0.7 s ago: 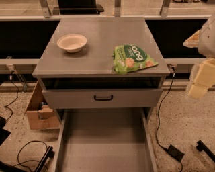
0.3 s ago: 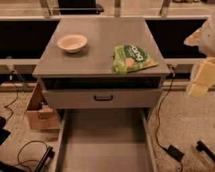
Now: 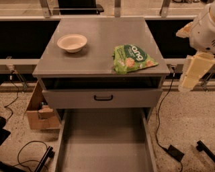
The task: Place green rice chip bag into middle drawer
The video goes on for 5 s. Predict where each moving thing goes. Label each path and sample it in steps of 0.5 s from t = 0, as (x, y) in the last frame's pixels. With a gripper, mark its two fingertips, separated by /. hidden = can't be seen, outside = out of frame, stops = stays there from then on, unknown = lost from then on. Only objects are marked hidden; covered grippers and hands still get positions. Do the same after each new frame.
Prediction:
green rice chip bag: (132, 59) (132, 59) (132, 59) (132, 59) (132, 59) (132, 59) (132, 59) (130, 58) (126, 56) (128, 55) (137, 53)
robot gripper: (177, 34)/(183, 90) (161, 28)/(167, 79) (155, 26)/(160, 75) (146, 25)/(155, 71) (139, 27)/(149, 68) (133, 35)/(143, 70) (129, 42)/(137, 70) (127, 47)/(131, 67) (125, 47)/(127, 62) (126, 46)/(128, 61) (136, 43)/(137, 59)

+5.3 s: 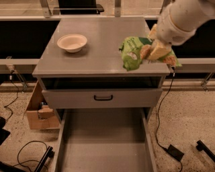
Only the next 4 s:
green rice chip bag: (146, 53) (156, 71) (159, 83) (155, 95) (137, 113) (123, 134) (115, 139) (110, 140) (111, 140)
robot gripper: (145, 42)/(145, 59) (157, 60)/(154, 80) (162, 73)/(157, 93) (158, 86)/(153, 104) (139, 104)/(136, 121) (126, 126)/(122, 140) (118, 133)/(113, 145) (113, 135)/(108, 145) (113, 135)/(108, 145)

